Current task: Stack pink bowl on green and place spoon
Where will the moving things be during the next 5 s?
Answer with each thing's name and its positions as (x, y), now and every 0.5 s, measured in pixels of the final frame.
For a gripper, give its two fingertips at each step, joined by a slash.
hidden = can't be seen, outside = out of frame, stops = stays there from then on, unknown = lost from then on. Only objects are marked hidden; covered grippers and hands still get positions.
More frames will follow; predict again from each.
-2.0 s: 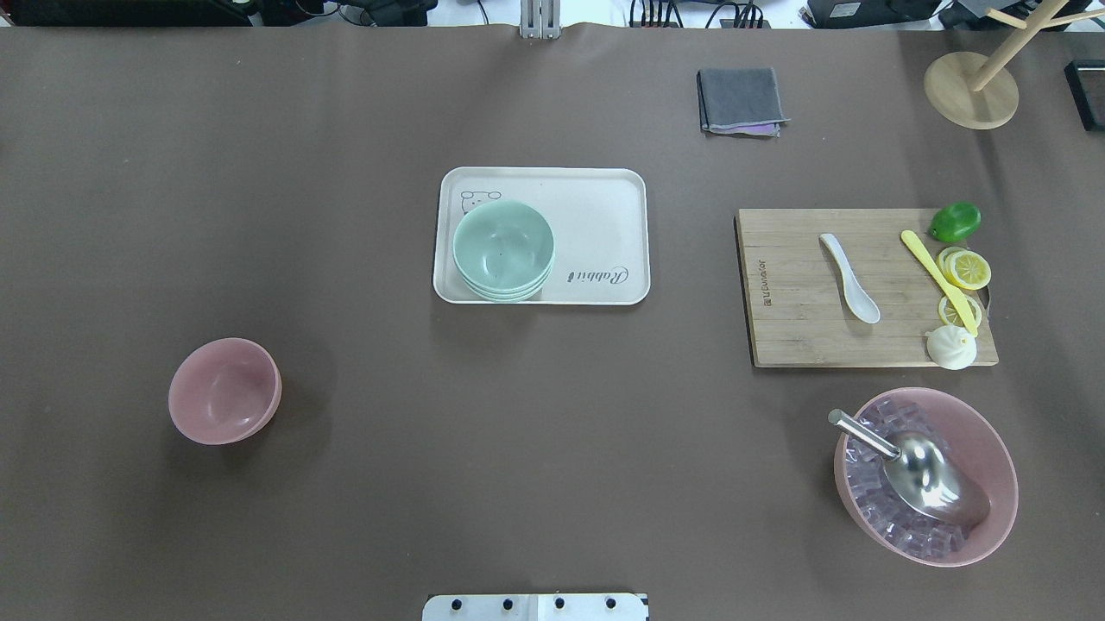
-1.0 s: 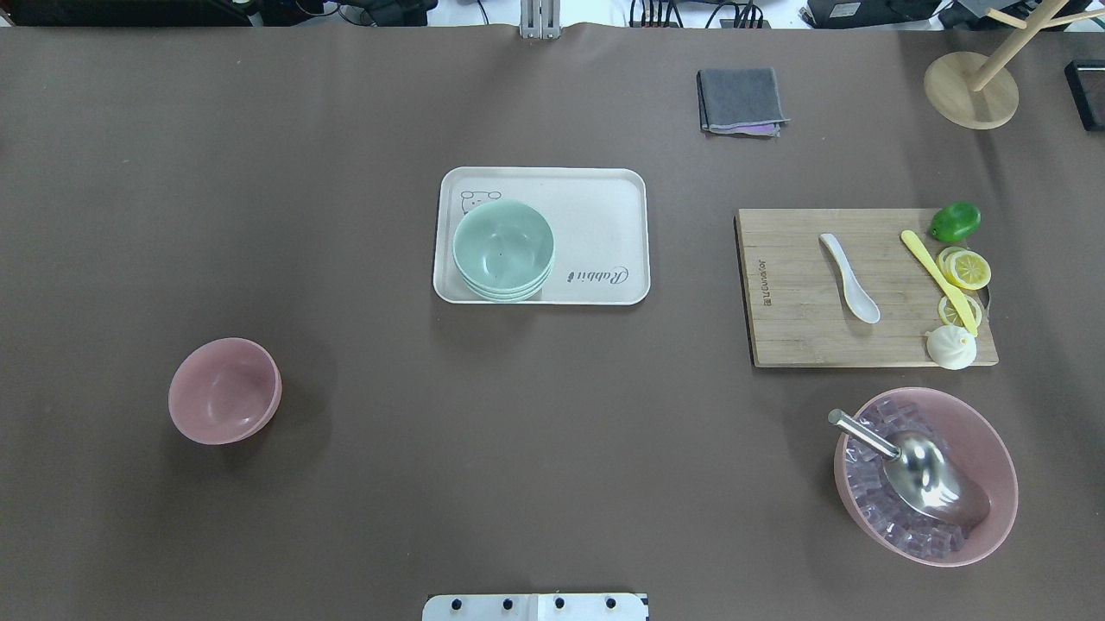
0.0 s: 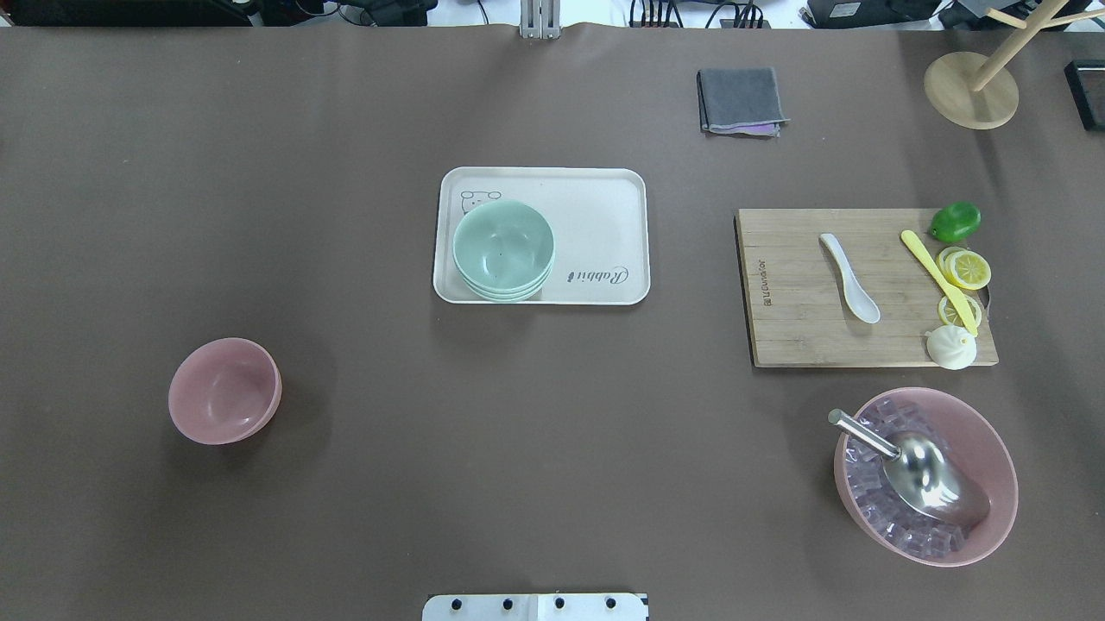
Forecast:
robot's left gripper: outside outside outside outside outside outside outside (40, 273)/(106, 257) (135, 362)/(199, 349) (143, 392)/(206, 381) (156, 396)/(199, 389)

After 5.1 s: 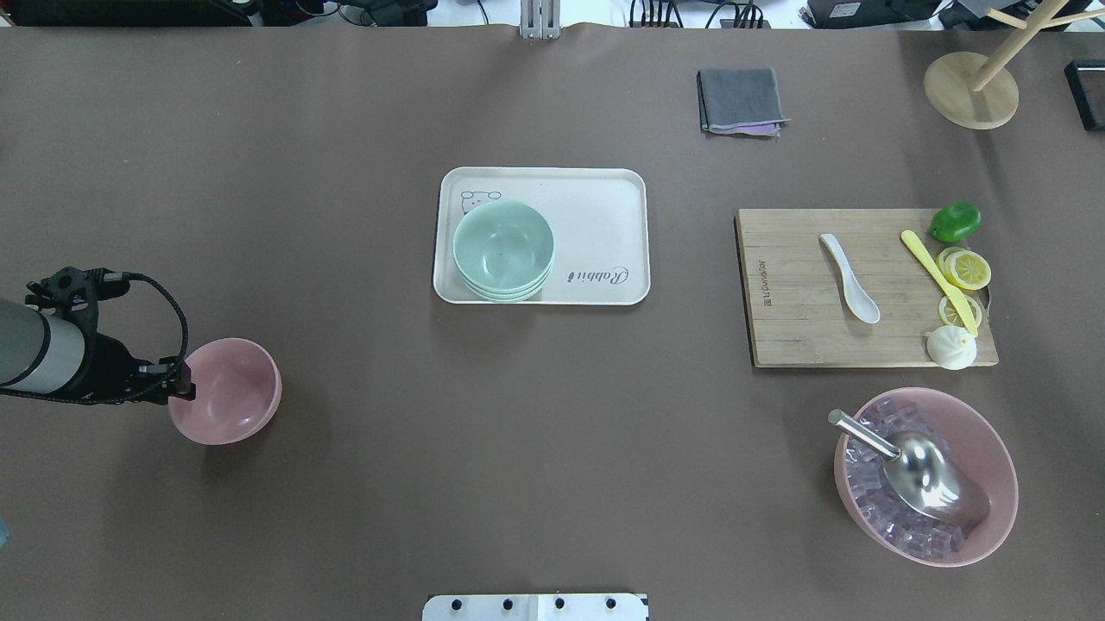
small pink bowl: (224, 392) (226, 374) (221, 339) (282, 224) (337, 172) (341, 170) (342, 170) (342, 170) (373, 181) (418, 196) (460, 212)
white ceramic spoon: (851, 281) (851, 281) (851, 281) (851, 281) (851, 281) (851, 281) (852, 281) (854, 281) (852, 264) (848, 239) (844, 217)
robot's left gripper: (161, 396)/(197, 390) (183, 395)/(185, 395) (172, 358)/(174, 357) (240, 233)/(242, 232) (284, 194)/(286, 192) (288, 190)/(291, 189) (288, 191)/(291, 190) (288, 192)/(290, 190) (293, 188)/(296, 187) (350, 199)/(353, 198) (413, 228)/(415, 227)
robot's right gripper: outside outside (1073, 164)/outside (916, 182)/(979, 175) (845, 219)/(902, 206) (820, 253)/(874, 240) (822, 263)/(868, 252) (828, 266)/(851, 260) (829, 256)/(839, 253) (829, 211)/(839, 209) (823, 188)/(834, 188)

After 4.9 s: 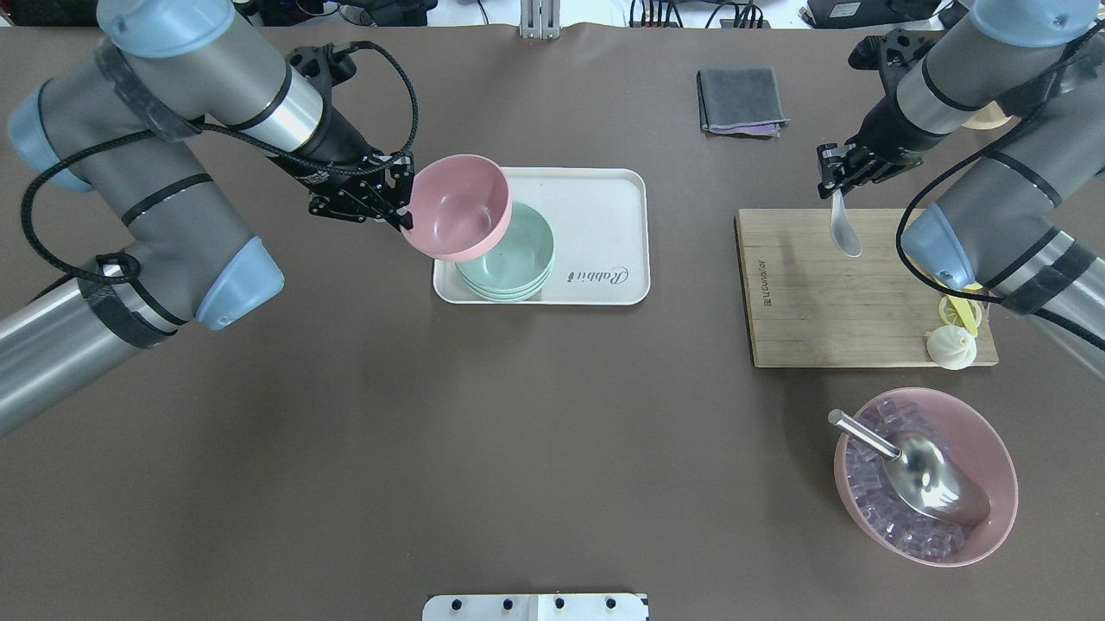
small pink bowl: (456, 209) (482, 230) (491, 236) (498, 239) stops
white ceramic spoon: (844, 217) (843, 213) (840, 207) (837, 202) (813, 182) (682, 156) (582, 199) (538, 216) (510, 223) stops
robot's left gripper: (404, 223)/(406, 222) (435, 245)/(438, 244) (453, 246)/(455, 245) (454, 244)/(459, 243) (416, 230)/(472, 209) (306, 144)/(364, 117) (191, 127)/(248, 109) (180, 134)/(236, 118) (179, 136)/(236, 119) (175, 133)/(231, 116) outside/(46, 60)
robot's right gripper: (823, 190)/(834, 190) (823, 185)/(834, 184) (824, 185)/(835, 184) (824, 184)/(835, 184) (795, 147)/(807, 147) (665, 121)/(677, 125) (576, 165)/(588, 168) (526, 182)/(538, 185) (504, 186)/(516, 188) (483, 180)/(540, 189) (607, 171)/(677, 174)

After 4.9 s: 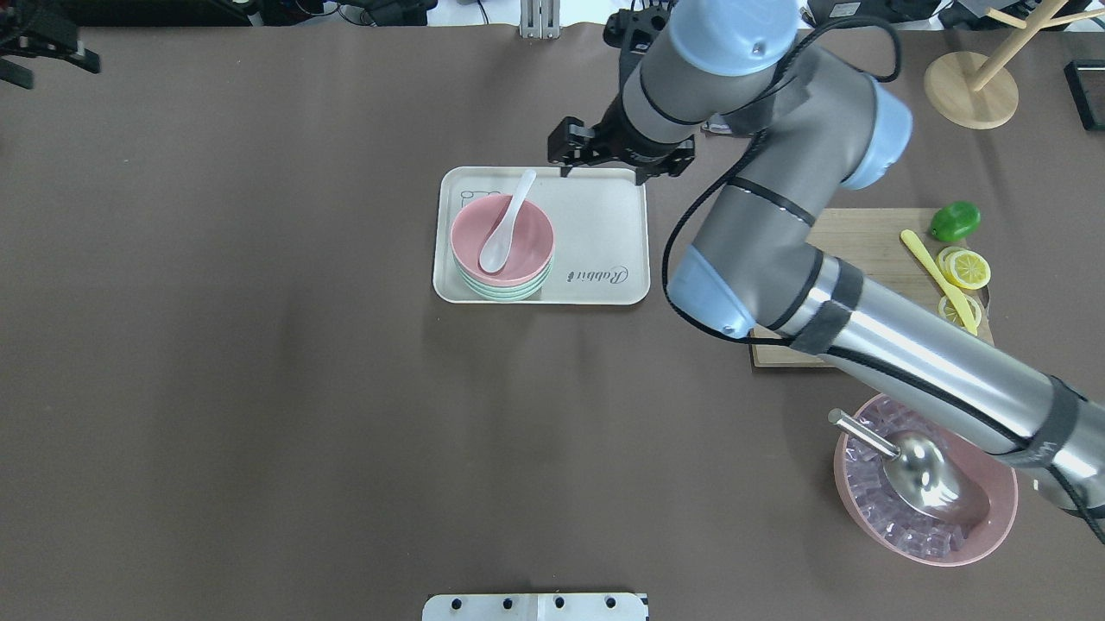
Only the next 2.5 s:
robot's left gripper: (27, 80)/(90, 67) outside outside outside outside outside
robot's right gripper: (572, 169)/(640, 176) (837, 171)/(910, 162) outside outside stops

